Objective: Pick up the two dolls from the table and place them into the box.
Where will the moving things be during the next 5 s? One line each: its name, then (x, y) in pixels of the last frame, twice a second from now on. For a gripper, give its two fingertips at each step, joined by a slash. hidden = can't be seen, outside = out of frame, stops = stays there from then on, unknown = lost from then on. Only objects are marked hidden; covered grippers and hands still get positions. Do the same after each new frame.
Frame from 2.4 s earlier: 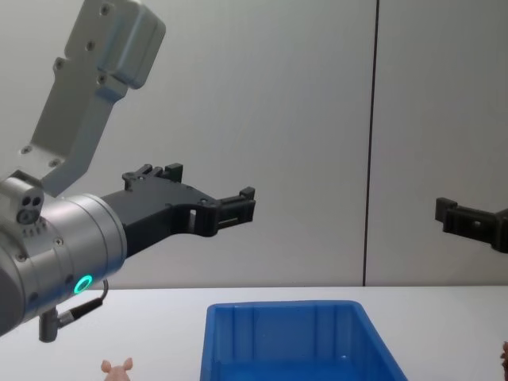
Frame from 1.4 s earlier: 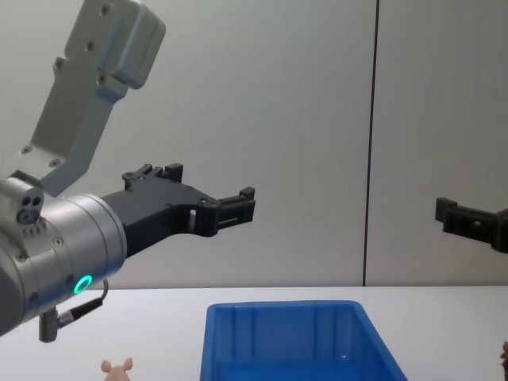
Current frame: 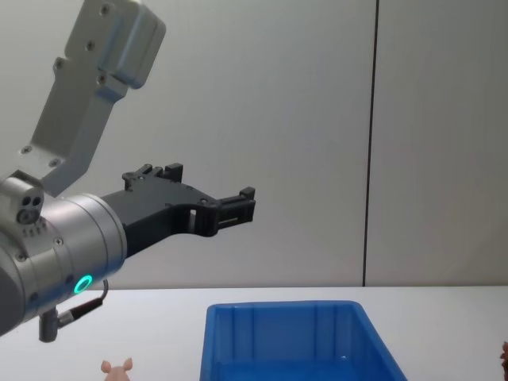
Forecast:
brown toy lion: (506, 363) (506, 363) (506, 363) (506, 363) (505, 354) (503, 338) (501, 323) (469, 279) (397, 247) (321, 297) (264, 368)
robot's right gripper: outside outside outside outside outside outside (503, 363)/outside (458, 291)/(484, 286) (383, 253)/(407, 248) (301, 281)/(323, 275) (250, 307)/(295, 294)

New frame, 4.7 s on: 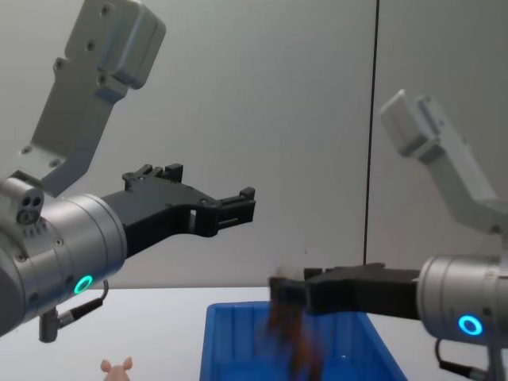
brown toy lion: (292, 333) (270, 368) (283, 368) stops
small blue toy: hidden hidden hidden hidden hidden hidden hidden hidden hidden (445, 379) (413, 349)
robot's right gripper: (278, 294)/(305, 286) (239, 312)/(294, 296) (277, 296)/(334, 278) (394, 308)/(455, 290) (441, 347)/(505, 330) outside outside outside outside outside (422, 362)/(450, 351)

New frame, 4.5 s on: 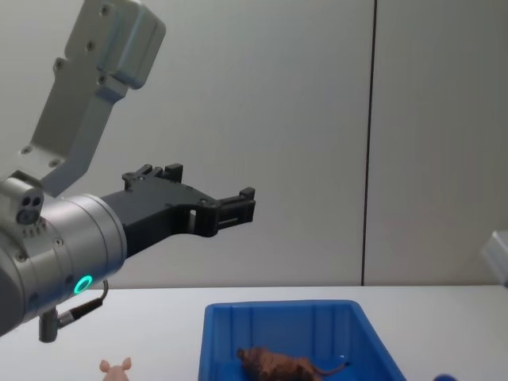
small blue toy: (445, 379) (413, 349) (381, 319) (349, 289) hidden hidden hidden hidden hidden hidden hidden
robot's left gripper: (178, 173)/(246, 197) (178, 173)/(246, 197) (178, 173)/(246, 197) (178, 173)/(246, 197) (178, 173)/(246, 197) (178, 173)/(246, 197) (178, 173)/(246, 197) (178, 173)/(246, 197) (157, 193)/(224, 216) (108, 252)/(177, 275) (82, 336)/(152, 358)
robot's right gripper: outside (422, 362)/(450, 351) (383, 300)/(406, 290) (330, 311)/(346, 304) (274, 348)/(314, 332) (268, 342)/(321, 320) (320, 288)/(374, 267) (397, 257)/(457, 241) (484, 243)/outside outside outside

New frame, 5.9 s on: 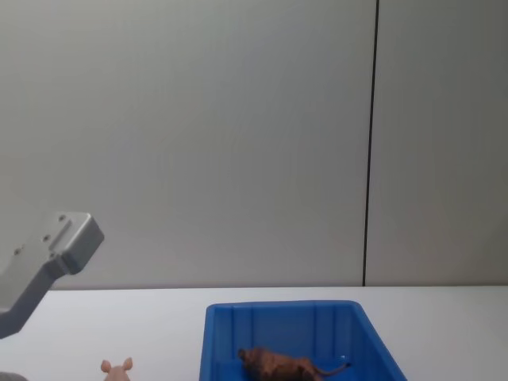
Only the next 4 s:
pink toy pig: (117, 375) (106, 375) (109, 360) (121, 336) (133, 311) (183, 246) (242, 264) hidden hidden
robot's left gripper: outside outside outside outside (120, 325)/(165, 329) (171, 260)/(214, 264) (233, 279)/(274, 285) (258, 315)/(314, 327) (258, 306)/(317, 318)

